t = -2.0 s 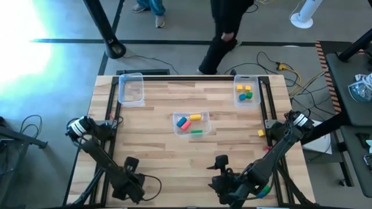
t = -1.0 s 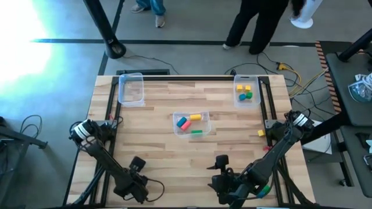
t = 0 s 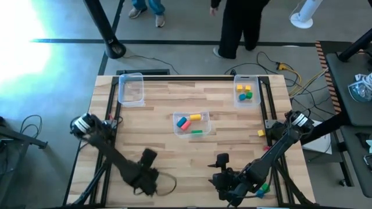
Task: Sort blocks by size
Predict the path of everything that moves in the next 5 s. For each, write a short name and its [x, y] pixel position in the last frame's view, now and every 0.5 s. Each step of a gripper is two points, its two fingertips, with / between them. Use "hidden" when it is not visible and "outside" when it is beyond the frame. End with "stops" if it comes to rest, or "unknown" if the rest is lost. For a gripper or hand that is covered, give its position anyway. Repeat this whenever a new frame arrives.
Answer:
left gripper: [147, 171]/[144, 178] [147, 122]/[147, 128] [140, 95]/[142, 100] [134, 78]/[137, 83] [134, 81]/[138, 85] [136, 87]/[140, 91] [143, 98]/[148, 104] [150, 109]/[155, 117] [156, 123]/[160, 133] [159, 135]/[162, 145] [160, 135]/[164, 144]
right gripper: [208, 165]/[208, 180] [208, 165]/[209, 179] [208, 162]/[209, 176] [210, 156]/[209, 170] [216, 145]/[213, 159] [219, 146]/[217, 159] [235, 139]/[234, 152] [251, 133]/[252, 144] [260, 129]/[262, 139] [260, 129]/[261, 137] [258, 129]/[258, 135]

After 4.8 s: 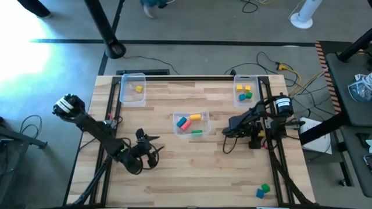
yellow block: [261, 133] hidden hidden [199, 148] [198, 157] [198, 157] [198, 159] [197, 161] [164, 125] hidden hidden
left gripper: [160, 137]/[164, 146] [159, 132]/[164, 141] [170, 135]/[175, 144] [186, 142]/[187, 151] [199, 150]/[197, 159] [199, 153]/[197, 160] [201, 155]/[198, 161] [200, 156]/[197, 163] [166, 121]/[165, 128] [142, 87]/[144, 92] [135, 82]/[138, 86]
right gripper: [260, 130]/[260, 136] [255, 127]/[255, 133] [221, 133]/[220, 141] [200, 144]/[199, 152] [198, 153]/[198, 162] [197, 153]/[198, 162] [197, 153]/[197, 162] [195, 154]/[198, 164] [210, 155]/[213, 167] [221, 170]/[223, 183] [216, 153]/[218, 168]

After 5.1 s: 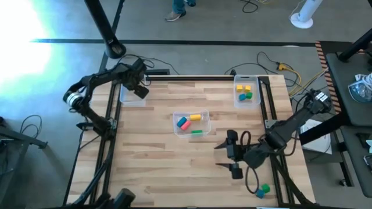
left gripper: [134, 83]/[138, 87] [133, 87]/[138, 90] [132, 84]/[139, 89] [131, 82]/[140, 89] [139, 89]/[147, 98] [158, 125]/[159, 136] [170, 147]/[168, 159] [176, 158]/[173, 170] [177, 162]/[173, 173] stops
right gripper: [214, 149]/[216, 164] [211, 151]/[211, 166] [223, 155]/[224, 168] [235, 158]/[236, 171] [248, 172]/[248, 183] [255, 184]/[253, 195] [258, 188]/[257, 199] [260, 188]/[257, 198] [261, 189]/[258, 197] [256, 190]/[254, 197] [250, 190]/[248, 197]

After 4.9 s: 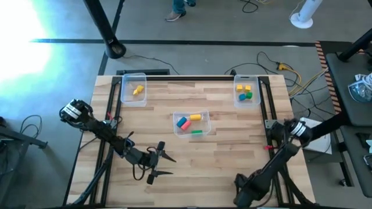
blue block: hidden hidden hidden hidden [179, 175] [177, 179] [175, 182] [175, 181] [164, 165] [155, 126] [148, 89]
left gripper: [177, 162]/[173, 174] [176, 161]/[172, 172] [175, 161]/[172, 172] [176, 163]/[173, 173] [179, 166]/[177, 175] [178, 171]/[177, 179] [178, 176]/[176, 183] [178, 176]/[176, 183] [166, 160]/[164, 168] [155, 120]/[157, 129] [146, 85]/[151, 92]
right gripper: [251, 189]/[249, 196] [246, 191]/[244, 198] [229, 187]/[227, 195] [197, 176]/[196, 185] [180, 171]/[177, 180] [178, 174]/[175, 183] [177, 176]/[173, 186] [176, 174]/[172, 186] [187, 166]/[181, 181] [195, 169]/[190, 184] [201, 174]/[196, 188]

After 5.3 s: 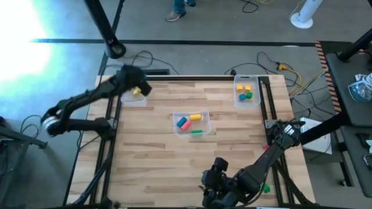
left gripper: [135, 78]/[139, 83] [134, 82]/[139, 86] [133, 85]/[138, 89] [131, 87]/[137, 91] [130, 87]/[138, 92] [129, 87]/[138, 92] [131, 86]/[140, 93] [153, 126]/[154, 136] [168, 160]/[164, 170] [176, 183]/[171, 193] [175, 183]/[170, 193]
right gripper: [203, 172]/[199, 186] [216, 163]/[210, 176] [228, 154]/[222, 165] [236, 151]/[229, 161] [235, 158]/[229, 168] [235, 163]/[229, 173] [235, 169]/[230, 179] [252, 181]/[248, 191] [262, 184]/[258, 195] [266, 183]/[263, 194] [265, 185]/[262, 192]

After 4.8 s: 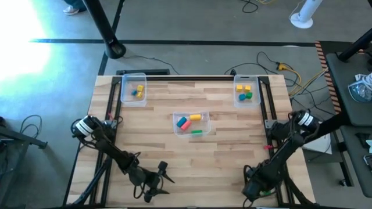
green block: [266, 189] hidden hidden hidden hidden hidden [200, 182] [197, 179] [193, 176] [193, 161] hidden
left gripper: [175, 183]/[170, 193] [175, 183]/[170, 193] [175, 183]/[170, 193] [175, 183]/[170, 193] [177, 183]/[173, 193] [186, 180]/[184, 191] [194, 177]/[193, 187] [195, 169]/[194, 180] [196, 162]/[195, 174] [195, 152]/[194, 162] [196, 147]/[196, 155]
right gripper: [266, 185]/[263, 193] [264, 184]/[261, 191] [255, 178]/[253, 186] [252, 177]/[250, 185] [246, 177]/[243, 185] [221, 178]/[219, 186] [200, 178]/[199, 187] [196, 175]/[195, 184] [192, 172]/[191, 181] [194, 158]/[191, 166] [196, 150]/[192, 159]

